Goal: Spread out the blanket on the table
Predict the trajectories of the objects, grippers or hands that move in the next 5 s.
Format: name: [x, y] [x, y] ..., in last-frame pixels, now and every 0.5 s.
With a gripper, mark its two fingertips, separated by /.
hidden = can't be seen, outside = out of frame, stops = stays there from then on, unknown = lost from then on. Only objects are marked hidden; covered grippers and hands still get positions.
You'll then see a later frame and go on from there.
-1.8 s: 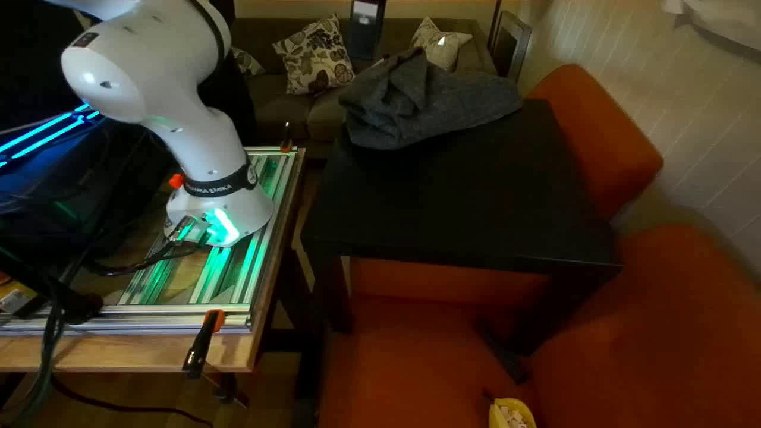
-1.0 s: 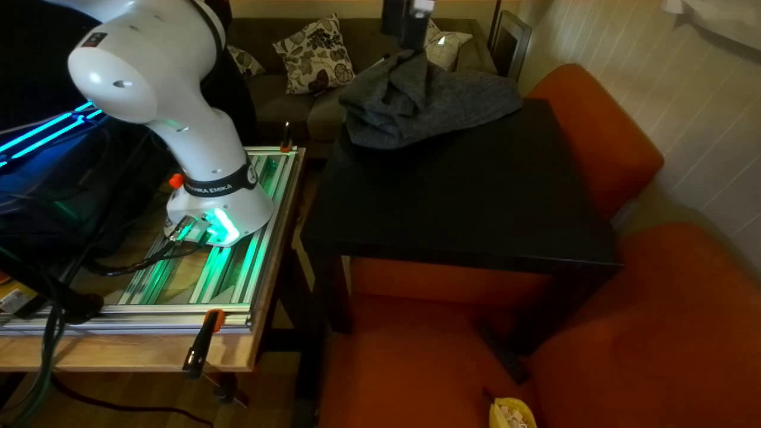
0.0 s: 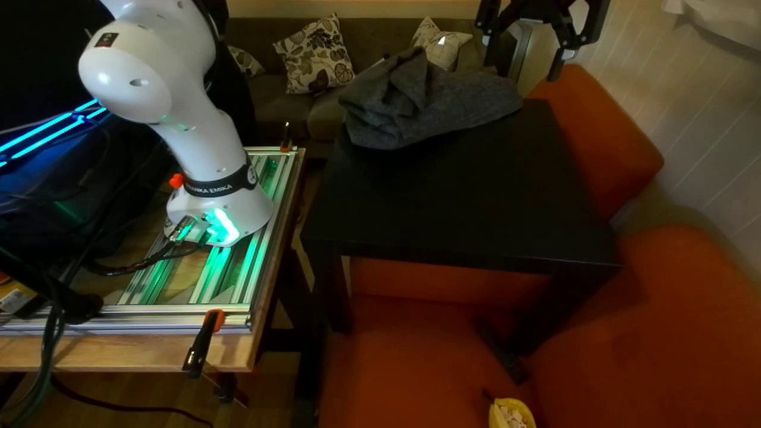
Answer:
gripper: [551, 79]/[492, 67] [542, 80]/[485, 66] [452, 80]/[412, 56] [431, 81]/[397, 55] [407, 45]/[377, 18] [403, 29]/[370, 11] [419, 42]/[384, 38] [419, 58]/[389, 58] [410, 62]/[398, 62] [411, 55]/[410, 55] [474, 44]/[472, 43]

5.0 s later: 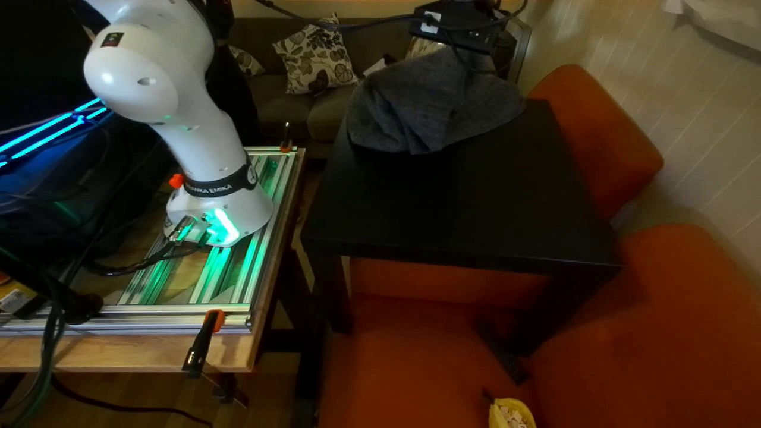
dark grey blanket: [433, 101] [447, 118] [453, 124] [464, 163] [449, 184] [432, 195] [420, 197] stops
gripper: [474, 44]/[472, 43] [520, 76]/[517, 75] [518, 95]/[516, 93] [562, 201]/[560, 199] [457, 301]/[457, 298] [433, 324]/[433, 321] [387, 351]/[387, 348] [337, 338]/[337, 314] [416, 280]/[407, 228] [462, 228]/[440, 180] [488, 177]/[450, 143]

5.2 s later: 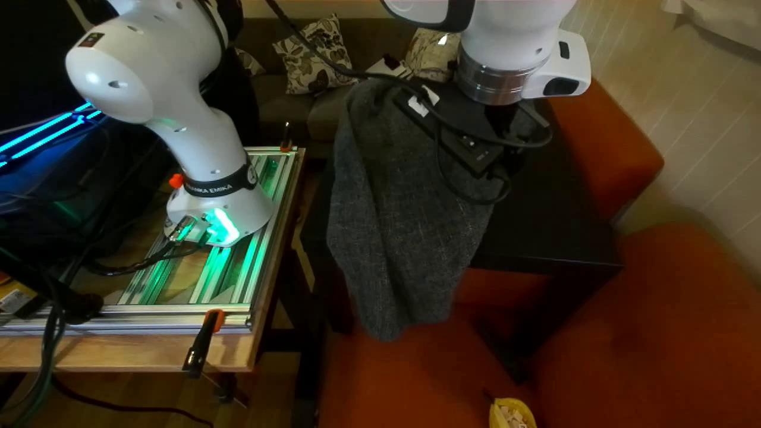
dark grey blanket: [416, 193] [416, 193] [416, 193] [416, 193] [415, 193] [416, 193] [453, 188] [502, 187] [529, 189] [560, 191] [549, 187]
gripper: [489, 177]/[450, 143] [493, 162]/[451, 138] [528, 166]/[483, 151] [530, 200]/[488, 184] [495, 201]/[463, 181] [468, 203]/[456, 194] [507, 164]/[504, 162] [567, 138]/[563, 136] [598, 145]/[593, 144] [638, 125]/[633, 125] [654, 142]/[620, 141]

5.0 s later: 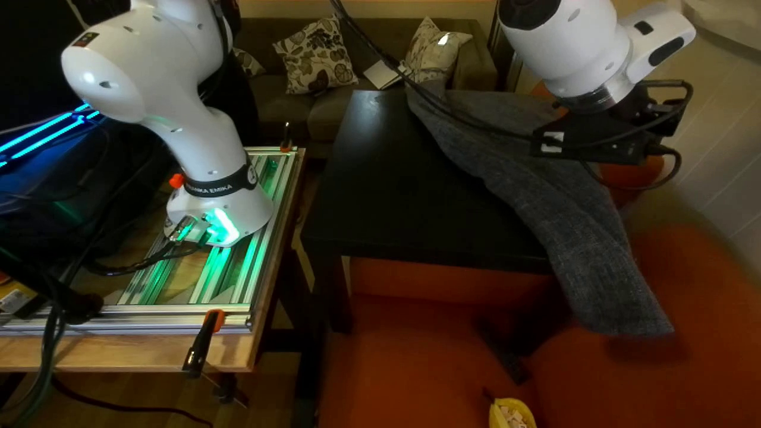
dark grey blanket: [549, 187] [548, 187] [548, 187] [548, 187] [548, 187] [548, 187] [548, 187] [548, 187] [547, 188] [542, 193] [530, 200]
gripper: [654, 142]/[620, 141] [611, 149]/[551, 146] [579, 128]/[526, 139] [569, 123]/[522, 140] [575, 124]/[533, 146] [571, 139]/[546, 161] [556, 172]/[539, 191] [551, 186]/[541, 197] [536, 200]/[535, 200] [511, 223]/[510, 224] [448, 233]/[447, 233]

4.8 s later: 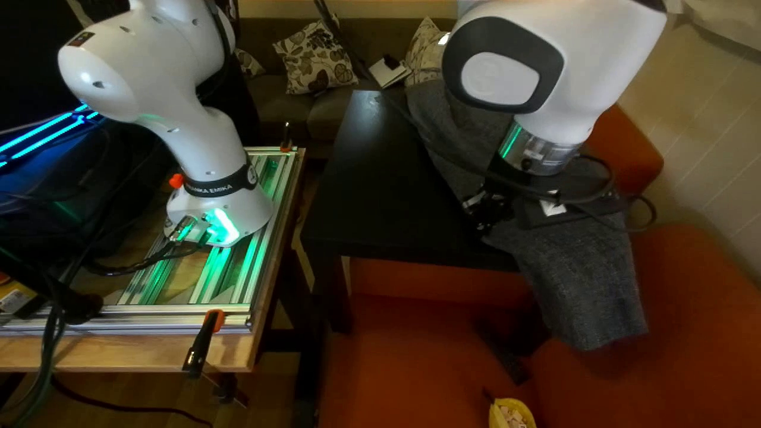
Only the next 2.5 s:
dark grey blanket: [537, 197] [518, 204] [492, 206] [466, 204] [453, 203] [451, 203]
gripper: [478, 235]/[477, 235] [410, 222]/[409, 222] [376, 221]/[375, 220] [349, 209]/[348, 209] [325, 210]/[323, 210] [366, 214]/[345, 212]

